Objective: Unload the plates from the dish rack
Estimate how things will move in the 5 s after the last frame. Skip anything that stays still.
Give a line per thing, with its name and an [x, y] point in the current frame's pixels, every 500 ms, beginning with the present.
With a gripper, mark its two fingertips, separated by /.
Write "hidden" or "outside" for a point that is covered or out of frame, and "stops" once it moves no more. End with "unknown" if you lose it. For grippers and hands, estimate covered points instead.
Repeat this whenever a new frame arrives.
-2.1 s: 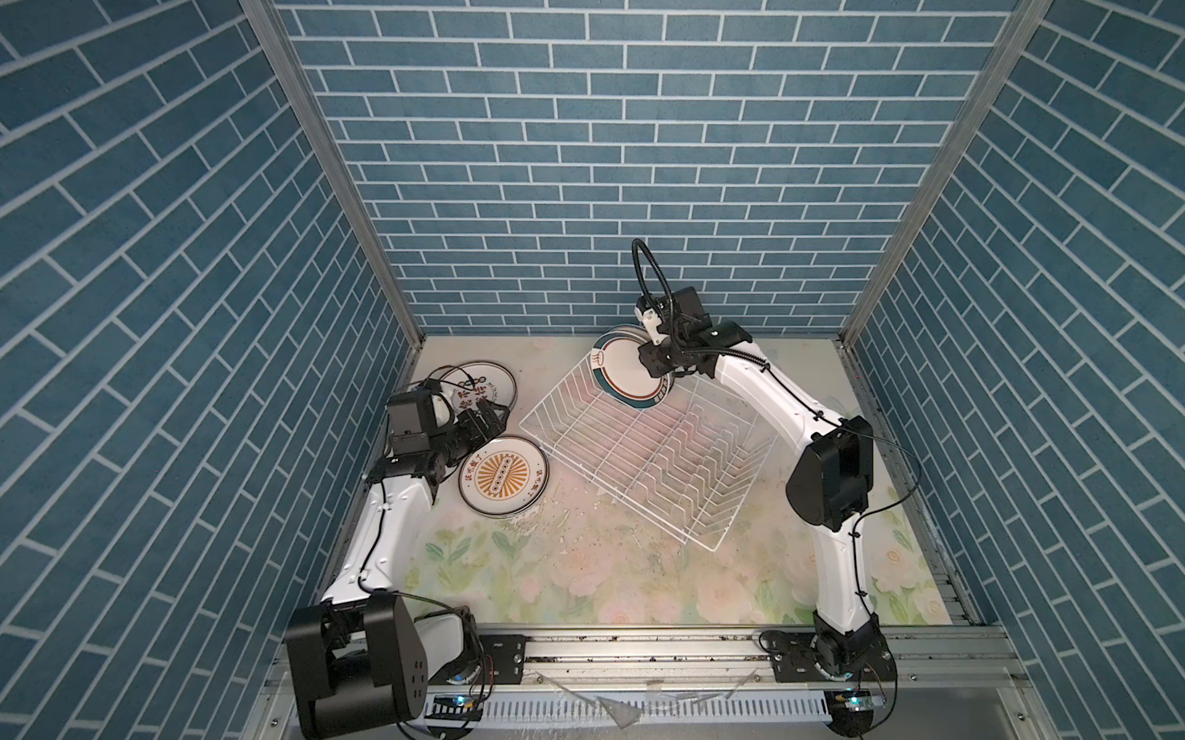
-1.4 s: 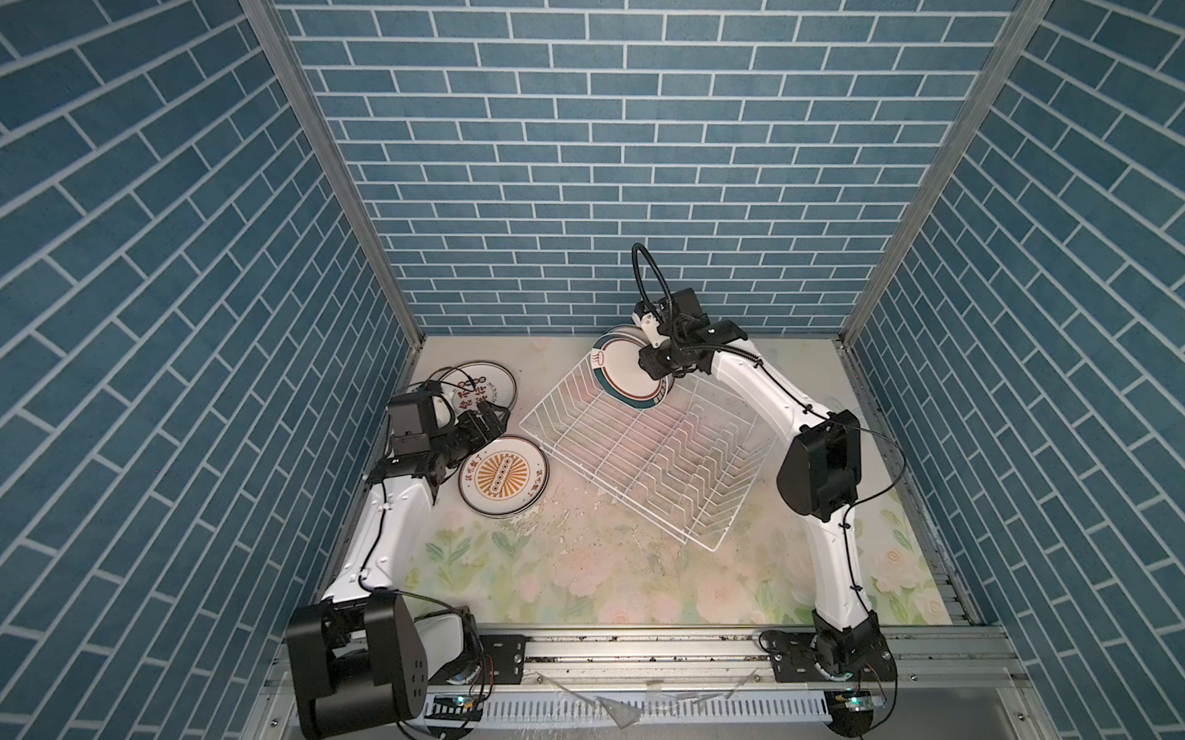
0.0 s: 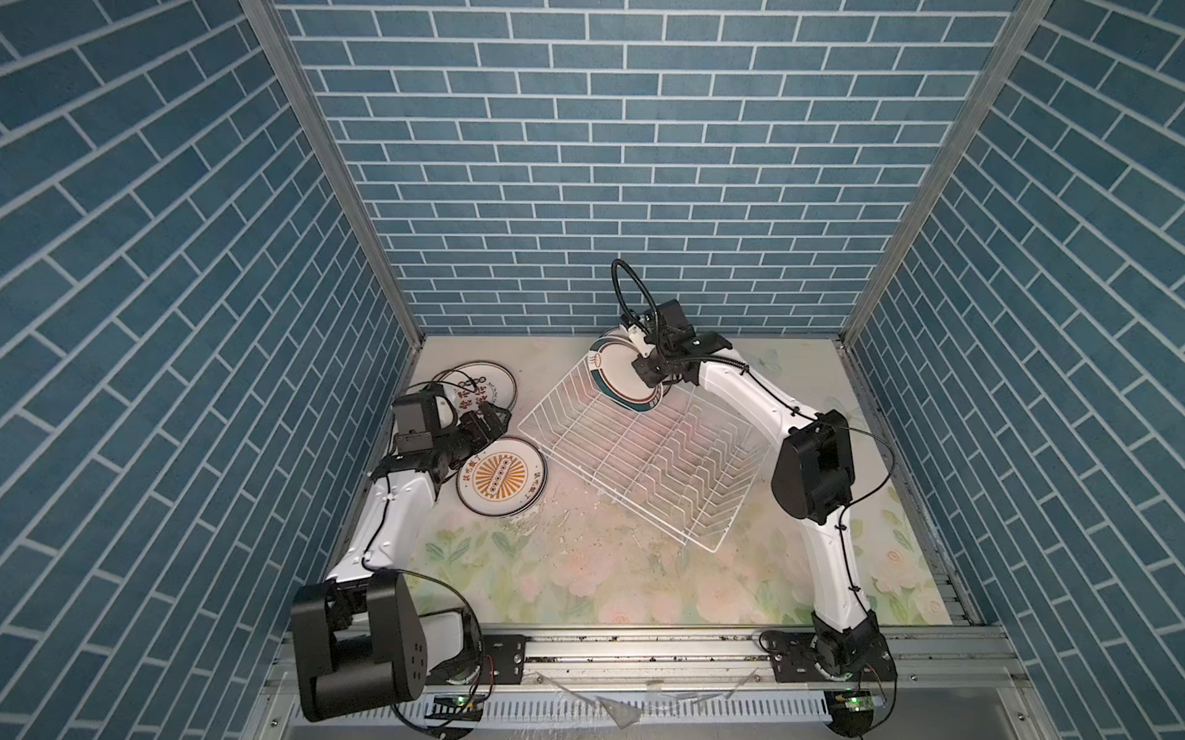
green-rimmed white plate: [626, 374] [628, 375] [625, 367] [615, 346] [599, 347] [581, 352] [565, 364] [542, 364] [519, 363] [489, 372] [470, 383]
robot's left gripper: [478, 438]/[509, 413] [480, 437]/[510, 412] [485, 434]/[516, 411] [501, 404]/[530, 386] [529, 384]/[551, 368] [537, 373]/[551, 362] [543, 364]/[545, 362] [535, 365]/[537, 363] [499, 366]/[501, 364] [458, 370]/[459, 367] [440, 392]/[442, 389]
robot's right gripper: [641, 364]/[643, 363] [643, 367]/[645, 365] [644, 367]/[646, 365] [643, 343]/[646, 342] [628, 345]/[629, 345] [608, 360]/[609, 360] [598, 372]/[599, 373] [588, 373]/[596, 376] [599, 373]/[612, 376] [634, 363]/[653, 361] [693, 360]/[718, 354]

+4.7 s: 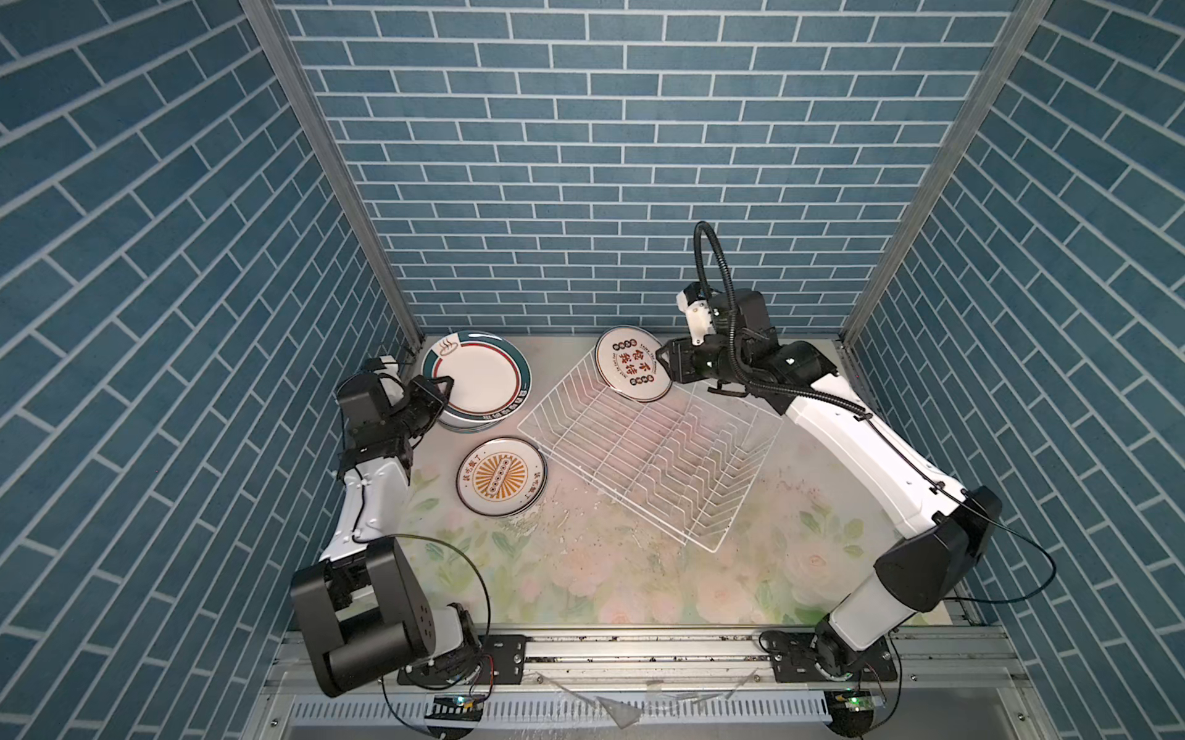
robot's left gripper: [449, 382]/[450, 379] [436, 391]/[438, 388] [439, 400]/[441, 396] [430, 406]/[441, 389] [437, 413]/[454, 394] [434, 414]/[456, 394] [412, 418]/[447, 389] [428, 440]/[462, 409] [454, 437]/[487, 410] [476, 437]/[510, 414] [480, 437]/[514, 414]
robot's right gripper: [660, 354]/[682, 350] [700, 370]/[726, 362] [700, 378]/[728, 370] [695, 382]/[722, 374] [693, 384]/[720, 375] [690, 387]/[717, 379] [686, 393]/[712, 384] [670, 372]/[695, 362] [655, 356]/[678, 346] [647, 361]/[658, 355] [651, 358]/[655, 356]

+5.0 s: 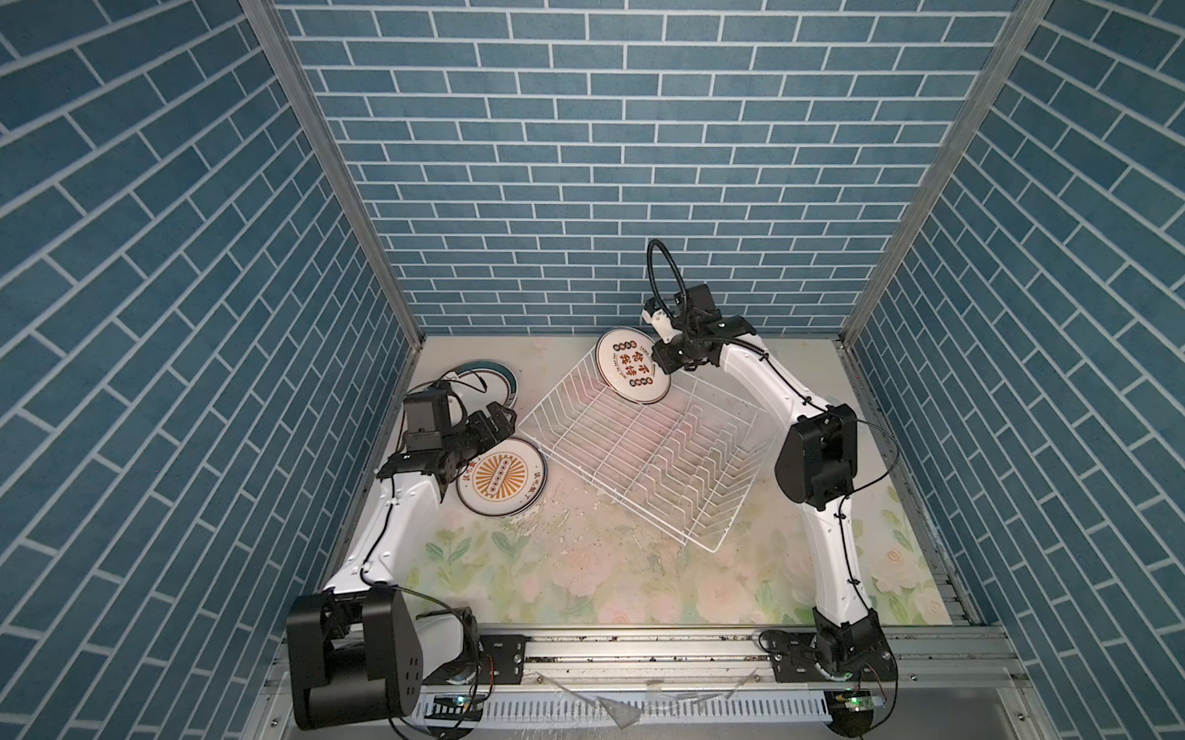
white plate with red characters: [633, 364] [638, 364] [643, 362] [649, 355] [654, 349] [648, 339] [633, 342] [609, 361] [594, 360] [574, 358] [501, 356]
robot's left gripper: [480, 437]/[514, 414] [487, 437]/[521, 415] [491, 438]/[525, 416] [492, 438]/[526, 416] [497, 431]/[531, 410] [517, 408]/[549, 392] [539, 391]/[567, 377] [553, 380]/[574, 367] [569, 371]/[574, 367] [563, 366]/[565, 364] [474, 365]/[476, 362]
robot's right gripper: [651, 358]/[655, 356] [660, 358]/[662, 357] [667, 359]/[669, 358] [675, 361]/[676, 360] [684, 351]/[686, 349] [685, 340]/[687, 340] [659, 359]/[661, 360] [638, 374]/[639, 375] [623, 375]/[624, 375] [616, 366]/[626, 372] [669, 367]/[692, 367]

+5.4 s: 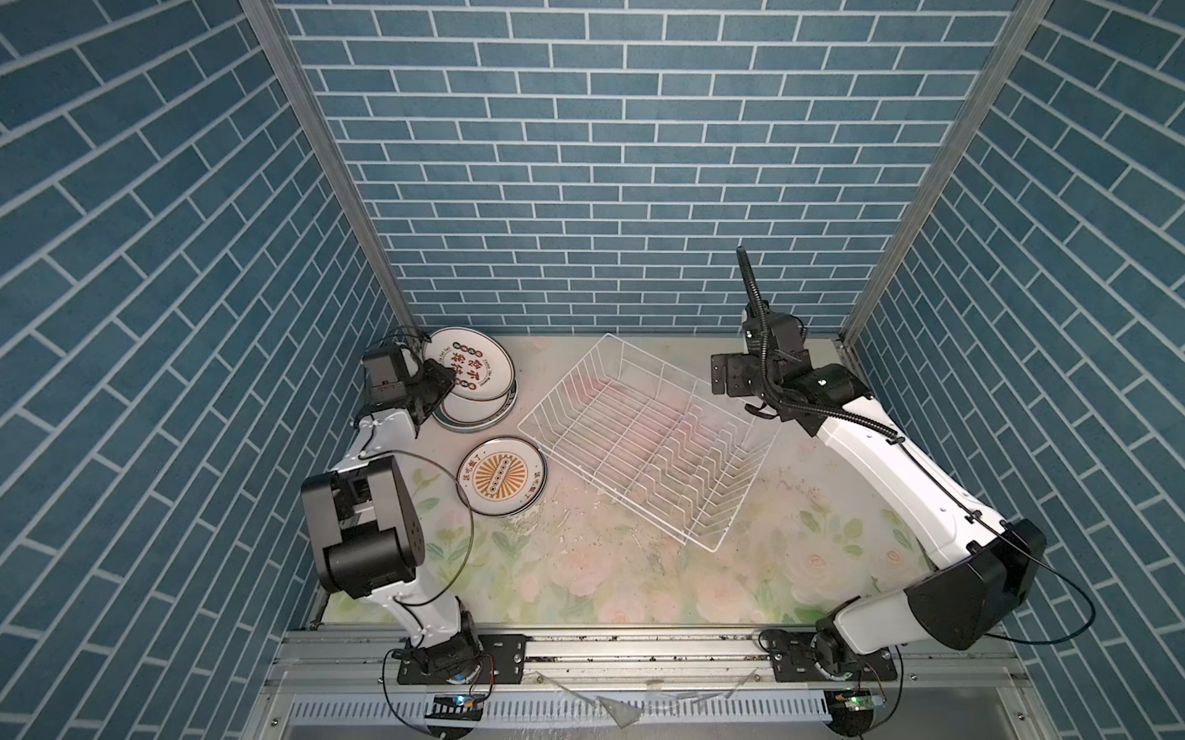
white plate with red characters: [467, 364] [464, 379] [463, 387] [466, 391] stops
robot's left gripper: [449, 375]/[452, 371] [447, 384]/[451, 379] [440, 401]/[454, 382] [431, 417]/[458, 386] [434, 412]/[467, 386] [432, 420]/[468, 397] [404, 392]/[448, 370] [429, 424]/[476, 412] [443, 444]/[490, 437] [455, 445]/[502, 442] [453, 438]/[500, 434]
robot's right gripper: [717, 367]/[768, 363] [734, 396]/[785, 391] [734, 401]/[784, 396] [732, 404]/[782, 399] [731, 407]/[781, 402] [732, 408]/[782, 403] [788, 375]/[844, 387] [789, 420]/[840, 424] [788, 438]/[837, 442] stops

